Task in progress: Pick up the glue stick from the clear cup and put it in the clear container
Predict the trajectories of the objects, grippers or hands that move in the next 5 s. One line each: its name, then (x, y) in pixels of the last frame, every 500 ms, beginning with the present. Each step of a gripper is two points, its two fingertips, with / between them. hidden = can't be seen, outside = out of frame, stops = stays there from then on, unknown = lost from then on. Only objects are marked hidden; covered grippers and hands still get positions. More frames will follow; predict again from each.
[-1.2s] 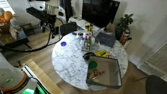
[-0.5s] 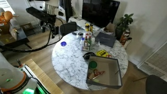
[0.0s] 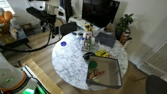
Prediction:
gripper: (53, 38)/(44, 33) (62, 31)/(54, 27) (77, 27)/(71, 24) (85, 28)/(81, 25) (86, 31)/(82, 27) (87, 30)/(83, 27) (88, 32)/(84, 29) (89, 33)/(85, 30) (89, 34)/(86, 31) (89, 35)/(87, 33) (89, 35)/(87, 33)

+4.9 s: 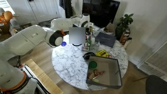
red glue stick: (88, 34) (88, 34) (88, 35) (87, 34) (88, 31) (89, 34) (91, 37) (92, 40) (93, 42) (92, 45) (93, 47)
gripper: (89, 35)/(86, 33) (89, 36)/(87, 33) (89, 35)/(88, 33) (90, 33)/(88, 31) (90, 31)/(88, 30) (90, 34)/(88, 33) (93, 37)/(91, 36) (95, 40)/(93, 39) (95, 43)/(93, 41) (95, 45)/(93, 43) (96, 46)/(93, 42)

